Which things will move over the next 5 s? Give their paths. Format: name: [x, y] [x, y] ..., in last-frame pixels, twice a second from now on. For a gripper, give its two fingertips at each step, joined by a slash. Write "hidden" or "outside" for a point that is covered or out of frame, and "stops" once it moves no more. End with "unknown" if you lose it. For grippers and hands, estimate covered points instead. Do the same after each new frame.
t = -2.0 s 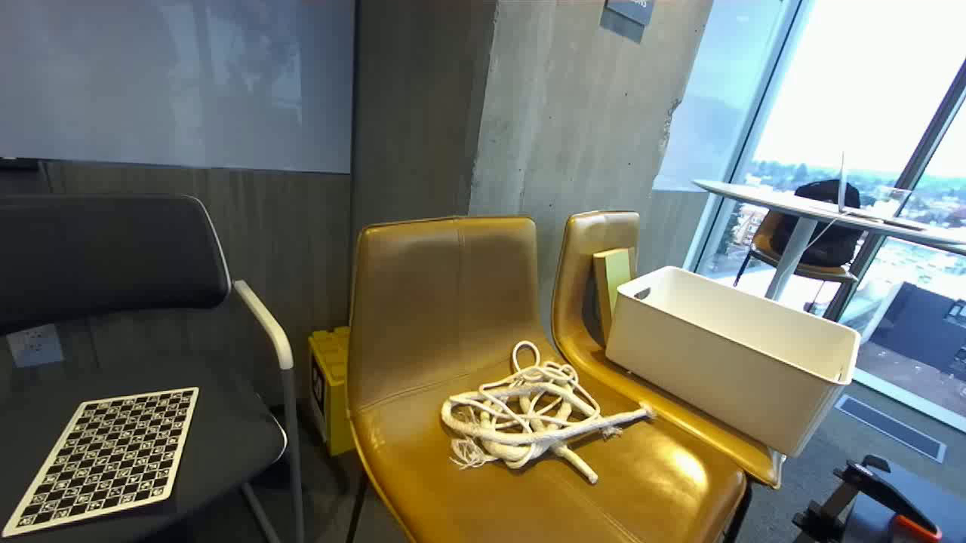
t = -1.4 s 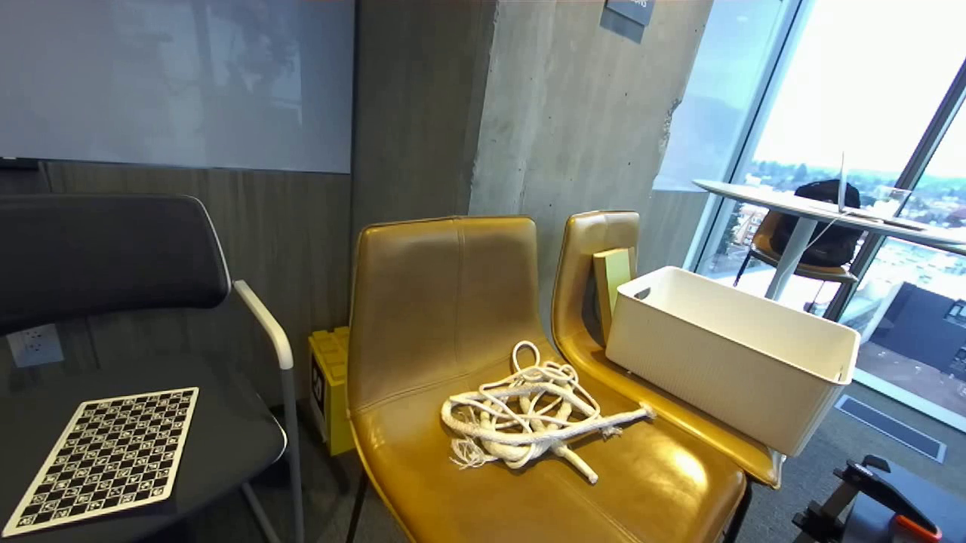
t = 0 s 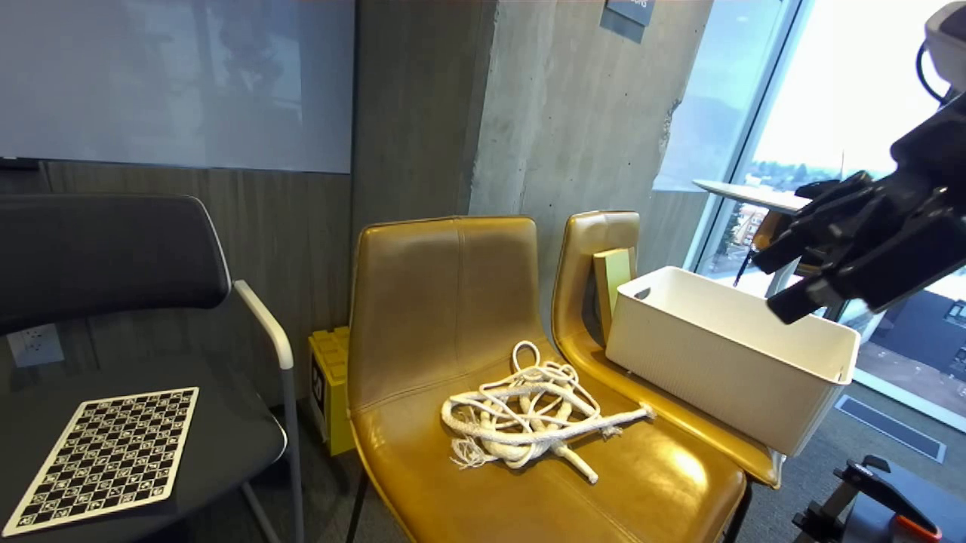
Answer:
thin white cord: [525, 400] [525, 400] [525, 400] [525, 400] [525, 400] [525, 400] [523, 401] [522, 407] [534, 412] [556, 405] [582, 376]
gripper: [759, 267]/[776, 311] [636, 327]/[637, 377] [556, 384]/[562, 443] [551, 368]/[566, 419] [562, 412]/[581, 465] [553, 411]/[570, 462] [551, 425]/[565, 476] [553, 453]/[562, 494] [587, 478]/[588, 487] [643, 402]/[643, 402] [681, 298]/[681, 298]

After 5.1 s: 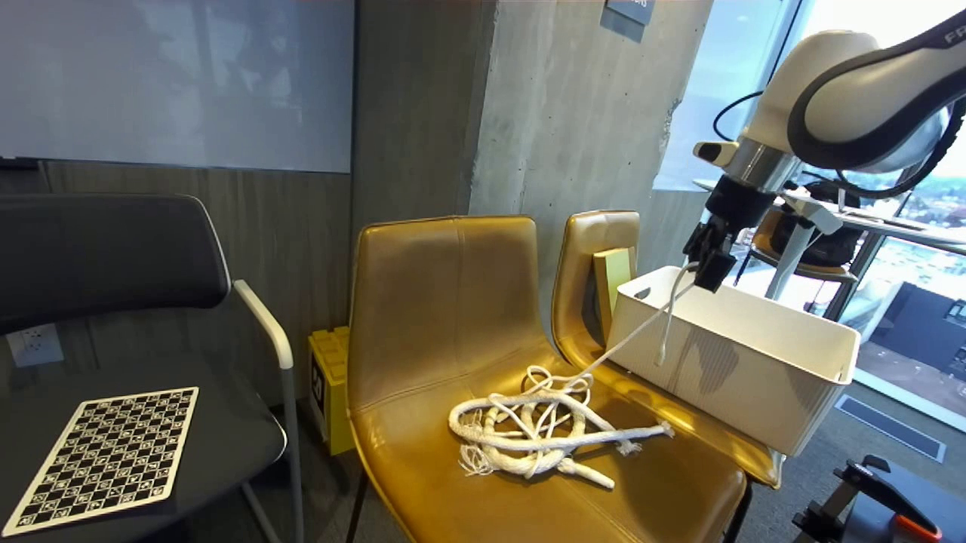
thin white cord: [586, 371] [613, 346] [644, 313] [660, 300] [652, 315] [635, 339] [608, 370] stops
short thick white rope: [546, 442] [546, 433] [548, 428] [578, 415] [592, 410] stops
long thick white rope: [540, 427] [548, 442] [549, 446] [568, 444] [577, 443] stops
gripper: [684, 290]/[684, 290] [720, 208]/[720, 209] [781, 110]/[781, 111] [832, 54]/[832, 55] [809, 98]/[810, 99] [775, 179]/[777, 180] [766, 216]/[771, 219] [758, 201]/[782, 212] [722, 195]/[763, 226] [654, 253]/[706, 312] [602, 348]/[649, 416]

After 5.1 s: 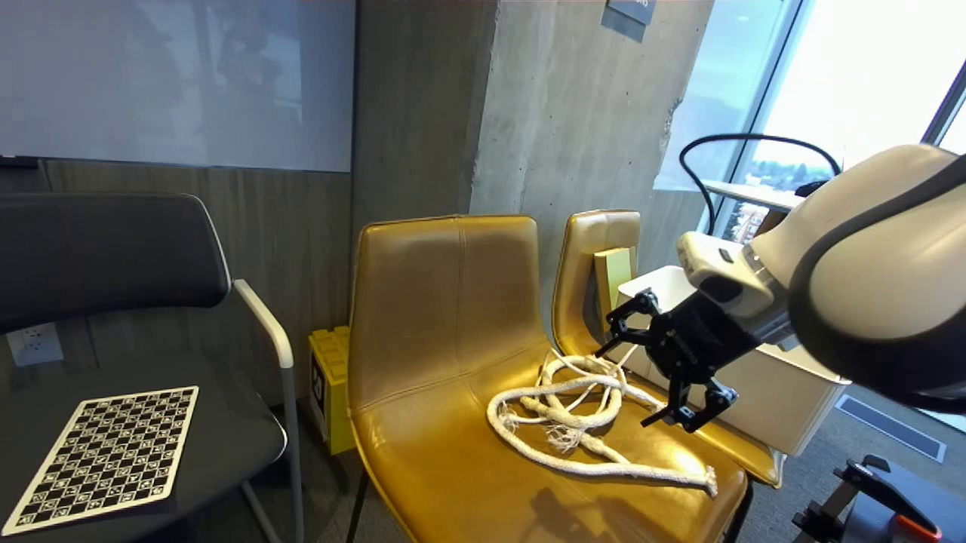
short thick white rope: [592, 410] [592, 410] [592, 410] [593, 414] [594, 417] [596, 418] [597, 418] [601, 422] [601, 418] [603, 342] [664, 220]
gripper: [599, 359]/[642, 421] [596, 370]/[630, 419] [591, 387]/[612, 418] [600, 405]/[602, 408] [601, 405]/[615, 424] [592, 391]/[625, 436] [598, 401]/[632, 447] [615, 427]/[629, 449] [622, 413]/[625, 420] [632, 275]/[634, 281] [694, 143]/[694, 148]

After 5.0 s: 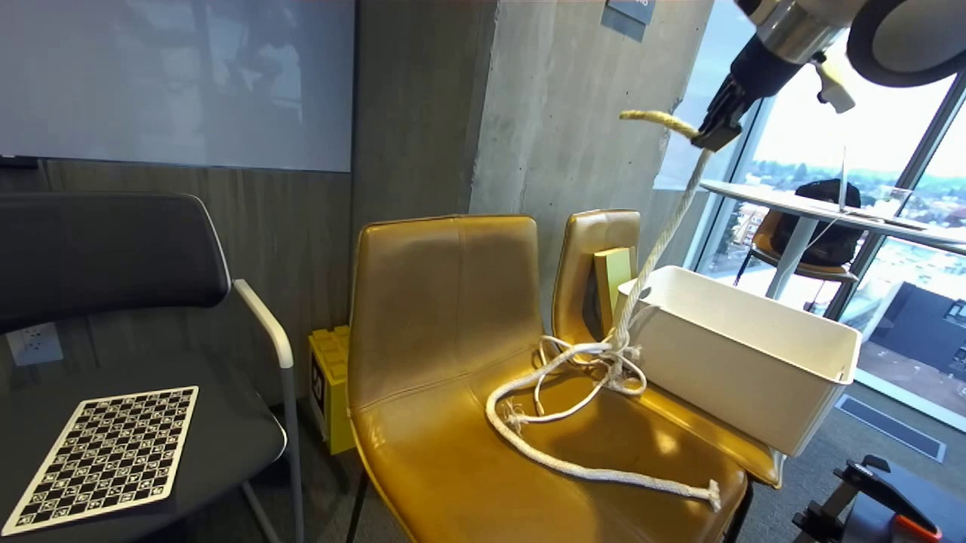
short thick white rope: [664, 220] [743, 121] [759, 153] [771, 205] [758, 277] hidden hidden hidden hidden hidden hidden
gripper: [694, 143]/[694, 148] [772, 46]/[770, 50] [797, 61]/[796, 64] [790, 144]/[789, 147] [791, 208]/[792, 212] [789, 184]/[791, 200] [753, 190]/[772, 221] [703, 261]/[745, 312] [647, 376]/[684, 444] [630, 445]/[652, 507] [627, 474]/[638, 520]

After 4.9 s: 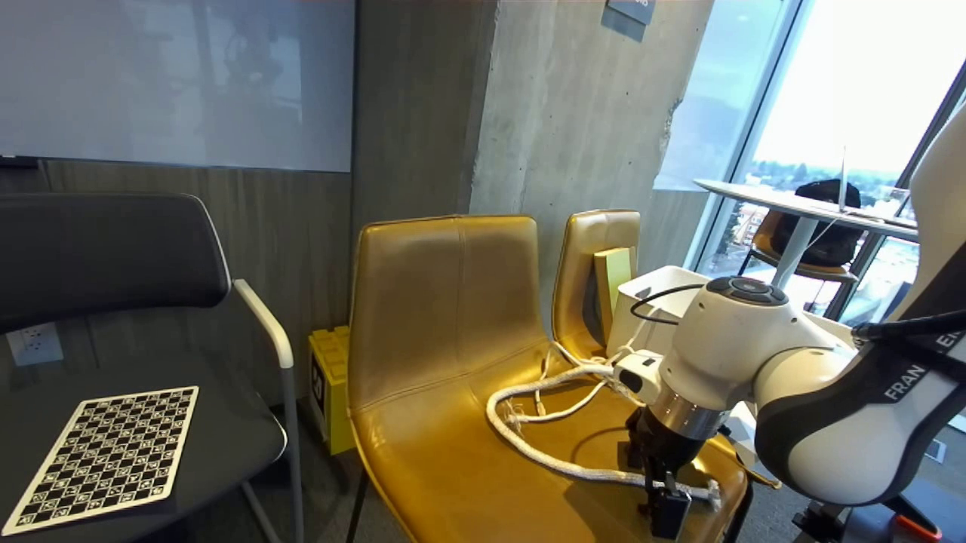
long thick white rope: [577, 437] [577, 433] [577, 404] [609, 329] [651, 254] [701, 199] [737, 164] [741, 157] [767, 130] [750, 149] [743, 174]
gripper: [628, 472]/[640, 523] [627, 484]/[629, 502] [630, 434]/[630, 434] [642, 293]/[642, 293] [693, 177]/[693, 177] [757, 105]/[757, 105] [793, 86]/[793, 86] [798, 80]/[798, 80] [825, 41]/[825, 41] [790, 68]/[790, 68] [763, 145]/[763, 145]

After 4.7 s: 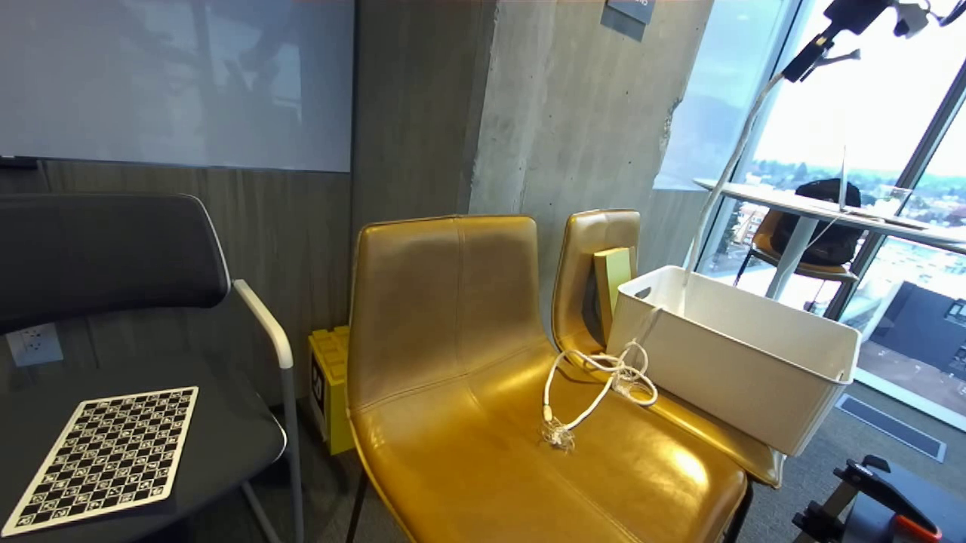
long thick white rope: [740, 160] [744, 180] [749, 201] [754, 222] hidden hidden hidden hidden hidden hidden hidden
gripper: [776, 97]/[776, 97] [766, 157]/[766, 157] [795, 178]/[795, 178] [804, 204]/[804, 204] [804, 251]/[810, 254] [814, 271]/[833, 287] [775, 219]/[803, 247] [701, 199]/[735, 245] [662, 278]/[712, 329] [639, 311]/[693, 357] [615, 290]/[658, 327]

